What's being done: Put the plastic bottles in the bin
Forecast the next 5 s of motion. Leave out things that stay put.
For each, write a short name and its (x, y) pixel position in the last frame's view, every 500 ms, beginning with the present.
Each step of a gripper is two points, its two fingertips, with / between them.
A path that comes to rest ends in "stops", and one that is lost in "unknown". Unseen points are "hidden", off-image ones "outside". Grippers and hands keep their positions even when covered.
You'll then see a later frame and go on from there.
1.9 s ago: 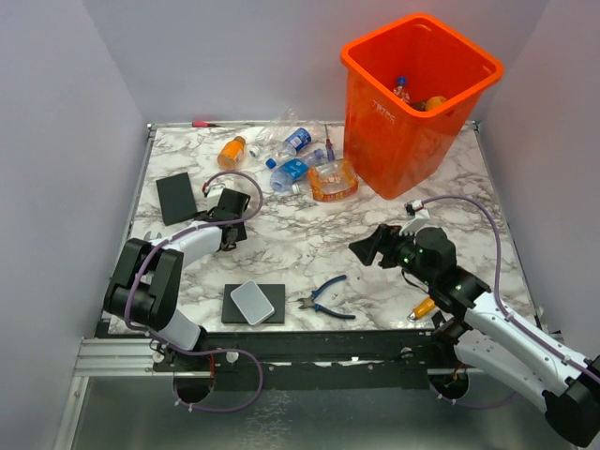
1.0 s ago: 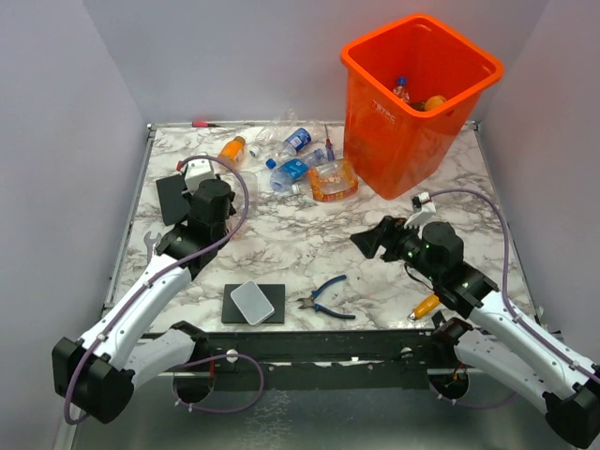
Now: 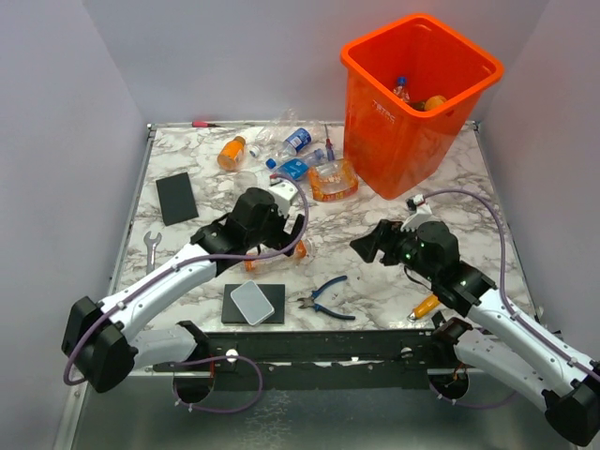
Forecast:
slim clear bottle with orange label: (277, 255) hidden hidden (321, 199) (339, 235) (340, 238) (336, 237) (360, 166) (444, 32) (439, 69) (432, 99)
robot's left gripper: (271, 219)/(299, 237) (281, 238)/(301, 264) (281, 245)/(288, 256) (307, 198)/(313, 203) (340, 236)/(343, 242) (344, 236)/(347, 243) (339, 233)/(343, 239) (313, 206)/(336, 235) (280, 190)/(312, 209) (272, 191)/(306, 203) (276, 193)/(310, 206)
robot's right gripper: (352, 242)/(373, 241) (360, 244)/(380, 243) (362, 245)/(383, 243) (375, 221)/(397, 218) (363, 193)/(382, 184) (337, 199)/(353, 192) (339, 202)/(343, 201) (371, 122)/(379, 120) outside (462, 21)/(470, 28) (414, 14)/(442, 34)

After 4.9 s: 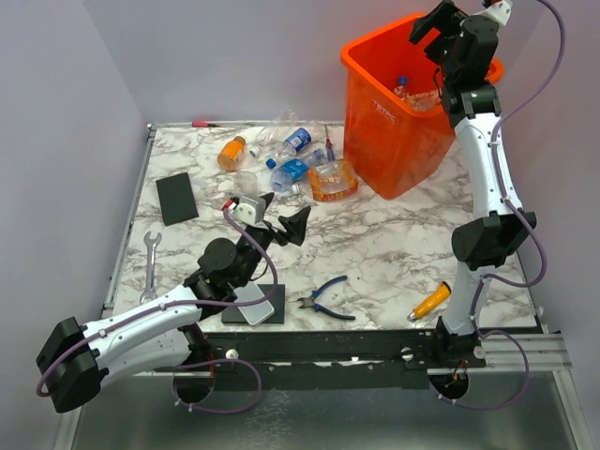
clear unlabelled plastic bottle: (246, 192) hidden hidden (246, 192) (246, 192) (244, 194) (258, 179) (280, 184) (290, 191) stops
robot's left gripper: (276, 193)/(309, 206) (260, 190)/(297, 194) (234, 183)/(266, 178) (231, 176)/(262, 175) (231, 182)/(260, 185) (234, 188)/(254, 189) (244, 167)/(263, 161) (282, 171)/(288, 168) (291, 178)/(298, 178) stops
robot's right gripper: (415, 21)/(444, 41) (399, 45)/(425, 49) (369, 204)/(388, 201) (370, 227)/(387, 221) (370, 230)/(387, 225) (369, 231)/(385, 229) (354, 236)/(369, 235) (302, 245)/(323, 235) (289, 223)/(309, 214) (288, 223)/(303, 216) (291, 225)/(302, 218)

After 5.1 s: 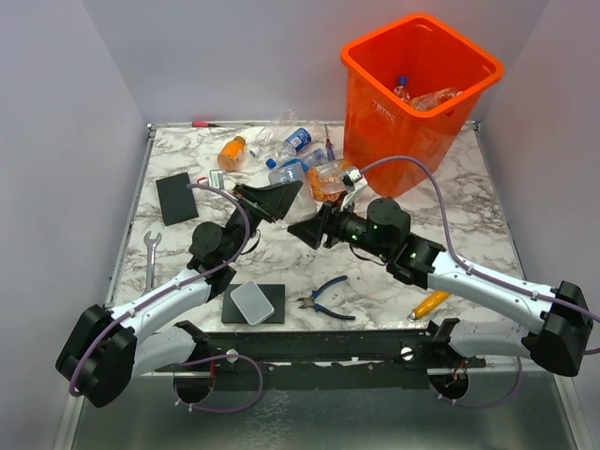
clear unlabelled plastic bottle: (292, 193) (351, 139) (420, 59) (449, 27) (430, 52) (406, 86) stops
robot's left gripper: (291, 181)/(300, 181) (258, 171)/(277, 178) (233, 183)/(267, 181) (221, 192)/(255, 186) (224, 194)/(258, 188) (226, 194)/(260, 189) (231, 198)/(265, 194) (266, 205)/(297, 200) (305, 202)/(324, 184) (309, 197)/(327, 178) (310, 193)/(317, 186)
robot's right gripper: (292, 225)/(303, 218) (328, 198)/(344, 192) (396, 72)/(419, 77) (451, 27)/(468, 41) (413, 50)/(428, 61) (407, 34)/(433, 52) (365, 113)/(393, 111) (354, 226)/(376, 225) (360, 223)/(382, 225) (367, 225)/(389, 227) (369, 226)/(391, 228)

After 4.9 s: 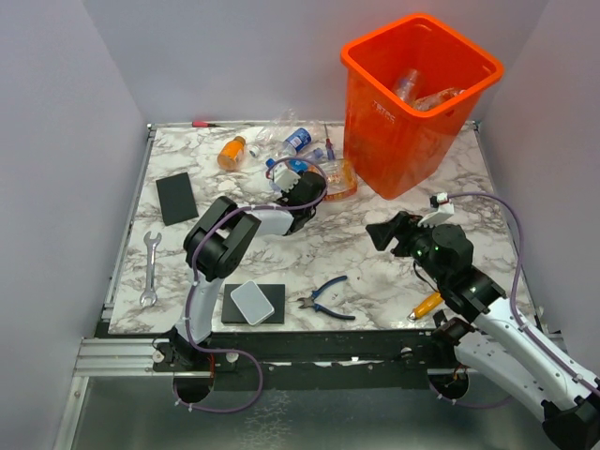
wide orange-labelled bottle with white cap: (328, 180) (310, 193) (323, 219) (331, 236) (340, 243) (349, 233) (349, 225) (348, 231) (322, 219) (316, 218) (322, 212)
robot's left gripper: (310, 193)/(318, 185) (292, 203)/(300, 196) (297, 209)/(307, 213) (309, 229)/(315, 238) (312, 227)/(322, 243) (325, 223)/(332, 246) (341, 235)/(335, 253) (341, 244)/(340, 252) (310, 222)/(318, 233) (306, 227)/(314, 237) (307, 228)/(315, 238)
robot's right gripper: (369, 225)/(391, 227) (374, 223)/(395, 226) (355, 222)/(380, 215) (340, 236)/(361, 226) (334, 244)/(340, 241) (356, 229)/(361, 222) (353, 224)/(355, 217) (357, 226)/(367, 205) (361, 182)/(381, 168) (327, 173)/(347, 165) (320, 190)/(330, 187)

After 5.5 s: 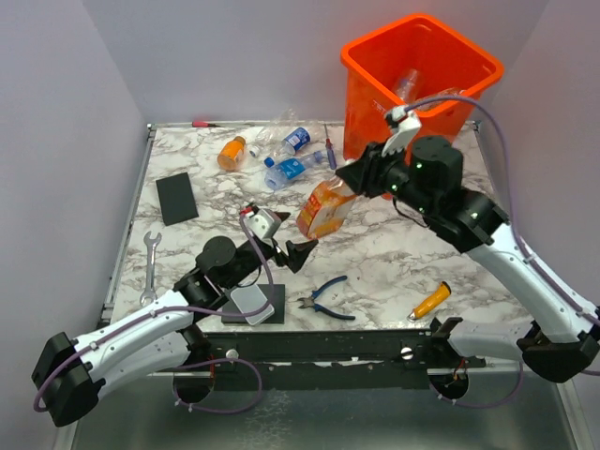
wide orange-labelled bottle with white cap: (328, 204) (367, 149) (404, 105) (437, 64) (419, 71) (401, 77) hidden hidden hidden hidden hidden
robot's left gripper: (291, 214)/(317, 238) (233, 202)/(271, 207) (210, 204)/(248, 201) (192, 208)/(230, 199) (192, 208)/(229, 199) (193, 208)/(230, 199) (195, 209)/(232, 200) (195, 209)/(233, 200) (207, 209)/(245, 204) (222, 183)/(255, 176) (218, 152)/(248, 149)
robot's right gripper: (341, 170)/(349, 167) (458, 60)/(472, 62) (480, 3)/(492, 10) (467, 41)/(476, 47) (417, 61)/(425, 65) (418, 57)/(426, 61) (416, 83)/(428, 88) (424, 36)/(455, 54) (394, 108)/(419, 108) (366, 230)/(382, 228) (365, 252)/(378, 247)

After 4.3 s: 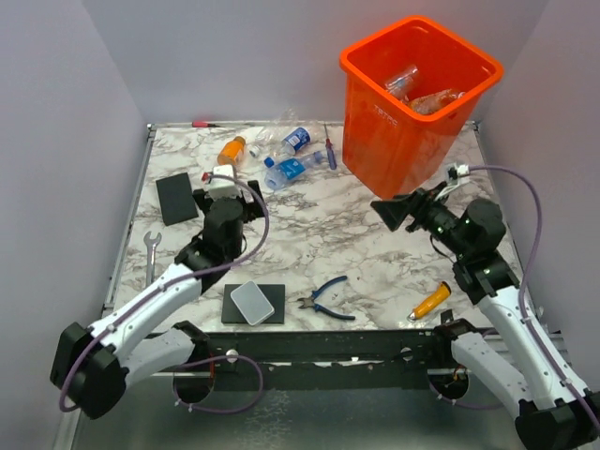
small orange juice bottle: (232, 153) hidden hidden hidden hidden hidden (253, 145) (320, 224) (318, 225) stops
robot's left gripper: (222, 195)/(257, 190) (217, 158)/(247, 152) (217, 143)/(246, 147) (211, 154)/(239, 159) (218, 157)/(242, 160) (221, 162)/(239, 163) (252, 142)/(272, 144) (317, 227)/(326, 244) (317, 227)/(325, 247) (315, 223)/(324, 240) (313, 222)/(323, 239)
robot's right gripper: (374, 200)/(393, 195) (364, 251)/(377, 248) (365, 256)/(379, 250) (366, 258)/(380, 254) (365, 256)/(380, 253) (365, 254)/(380, 252) (361, 242)/(374, 240) (358, 219)/(371, 211) (334, 208)/(347, 198) (344, 189)/(357, 172) (312, 202)/(327, 191)

